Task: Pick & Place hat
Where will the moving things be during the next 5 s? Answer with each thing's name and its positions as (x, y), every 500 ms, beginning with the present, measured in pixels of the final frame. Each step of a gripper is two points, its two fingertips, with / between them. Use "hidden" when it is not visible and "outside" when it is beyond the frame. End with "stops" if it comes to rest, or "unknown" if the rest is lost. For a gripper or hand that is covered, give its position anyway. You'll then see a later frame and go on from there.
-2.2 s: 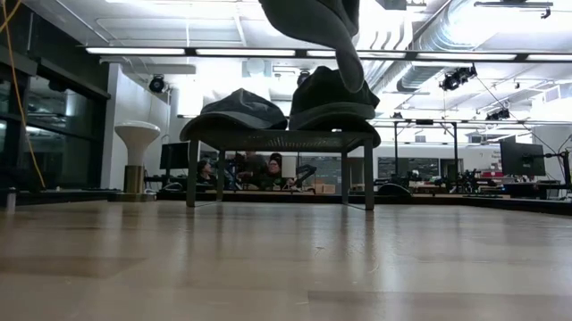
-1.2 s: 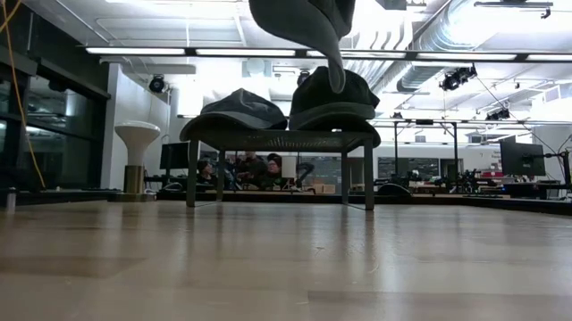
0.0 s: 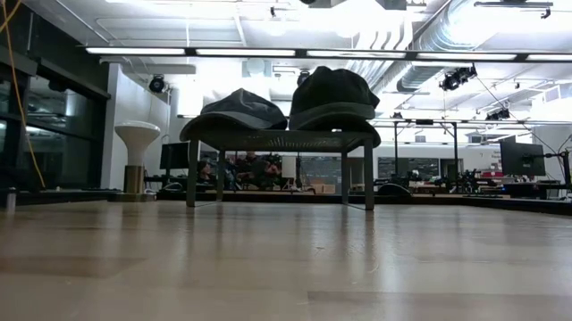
grey baseball cap: hidden (271, 3) (257, 9) (248, 18) (254, 36) (252, 36) (251, 36) (250, 41) (249, 49) (250, 64) (253, 78)
robot's left gripper: outside outside outside outside (257, 3)/(257, 3) outside outside (251, 15)/(251, 15) (248, 20)/(248, 20) (251, 32)/(251, 32) (258, 52)/(258, 52)
robot's right gripper: outside outside outside outside (351, 4)/(352, 9) (354, 18)/(355, 22) stops

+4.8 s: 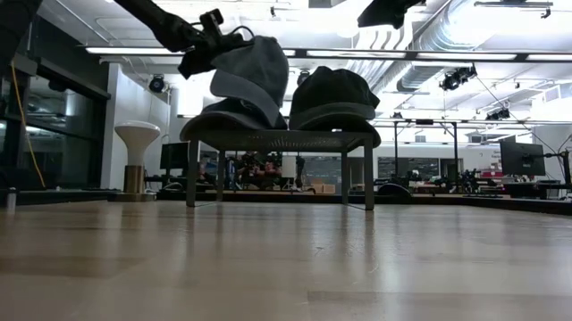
grey baseball cap: (252, 75) (254, 82) (256, 90) (256, 93) (254, 100) (255, 101) (255, 101) (253, 103) stops
robot's left gripper: (254, 43)/(254, 43) (261, 67)/(261, 63) (263, 85)/(263, 71) (263, 88)/(264, 69) (263, 90)/(265, 72) (266, 77)/(269, 61) (233, 90)/(244, 82) (199, 101)/(211, 94) (192, 102)/(203, 98) (193, 101)/(204, 98) (191, 79)/(201, 74)
robot's right gripper: (356, 21)/(357, 26) (346, 16)/(347, 21) (310, 21)/(309, 27) (263, 48)/(264, 53) (253, 79)/(256, 81) (256, 87)/(258, 90) (257, 89)/(260, 92) (258, 73)/(261, 76) (270, 39)/(272, 43) (291, 28)/(294, 33) (320, 17)/(323, 23)

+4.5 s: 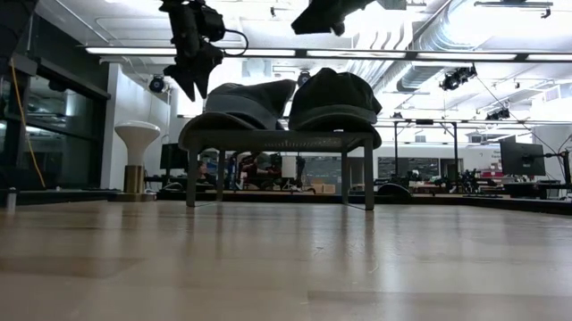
robot's left gripper: (193, 101)/(204, 98) (191, 79)/(201, 74) (191, 47)/(198, 38) (181, 61)/(186, 49) (166, 65)/(170, 51) (151, 72)/(151, 56) (141, 79)/(142, 61) (182, 104)/(191, 86) (202, 109)/(211, 92) (209, 105)/(216, 87) (214, 93)/(215, 90)
robot's right gripper: (291, 28)/(294, 33) (320, 17)/(323, 23) (345, 8)/(348, 16) (354, 20)/(358, 27) (355, 33)/(360, 42) (372, 31)/(376, 41) (392, 38)/(395, 49) stops

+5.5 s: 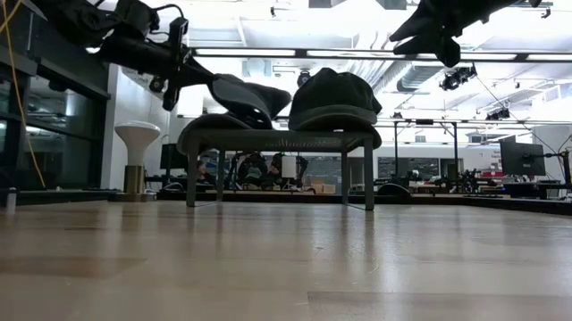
grey baseball cap: (249, 98) (248, 95) (248, 95) (248, 95) (248, 95) (248, 95) (248, 95) (248, 95) (248, 86) (248, 65) (250, 84)
dark grey baseball cap: (223, 128) (215, 136) (215, 136) (215, 136) (215, 136) (215, 137) (214, 138) (213, 140) (202, 148) (155, 174) (155, 174)
robot's left gripper: (217, 79)/(217, 79) (219, 73)/(219, 73) (219, 73)/(219, 73) (219, 73)/(219, 73) (219, 73)/(219, 73) (219, 73)/(219, 73) (219, 73)/(219, 73) (219, 73)/(219, 73) (220, 64)/(220, 64) (214, 42)/(214, 42) (216, 59)/(216, 59)
robot's right gripper: (389, 41)/(392, 51) (374, 26)/(376, 38) (299, 17)/(303, 24) (227, 50)/(229, 47) (216, 105)/(217, 95) (210, 115)/(211, 104) (212, 123)/(212, 111) (216, 131)/(215, 120) (211, 114)/(212, 107) (205, 40)/(207, 35) outside

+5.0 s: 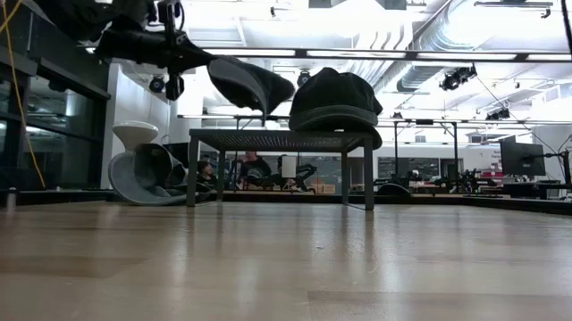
grey baseball cap: (250, 84) (258, 102) (253, 114) stops
robot's left gripper: (216, 59)/(216, 59) (222, 83)/(222, 83) (215, 117)/(215, 117) (209, 128)/(215, 117) (208, 114)/(215, 101) (159, 109)/(169, 101) (103, 114)/(118, 109) (111, 129)/(127, 123) (113, 144)/(129, 138) (116, 153)/(132, 148) (118, 167)/(134, 164)

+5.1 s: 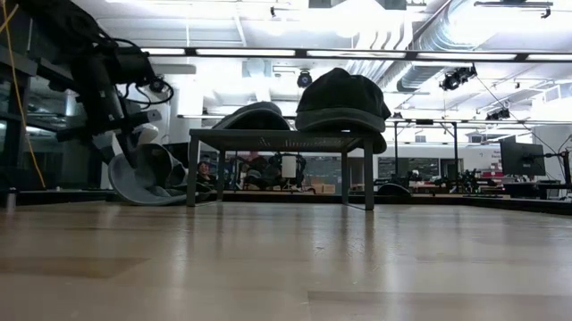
dark grey baseball cap: (155, 174) (144, 166) (134, 157) (120, 145) (102, 118) (116, 89) (130, 41) hidden hidden (173, 1) hidden
black baseball cap: (342, 100) (344, 100) (345, 101) (347, 101) (349, 103) (349, 103) (349, 103) (349, 103) stops
robot's left gripper: (119, 167)/(135, 164) (119, 169)/(121, 168) (93, 162)/(94, 162) (54, 113)/(55, 113) (44, 88)/(45, 88) (48, 71)/(48, 71) outside outside outside outside outside
robot's right gripper: outside outside outside outside outside outside outside/(378, 0) outside outside outside outside

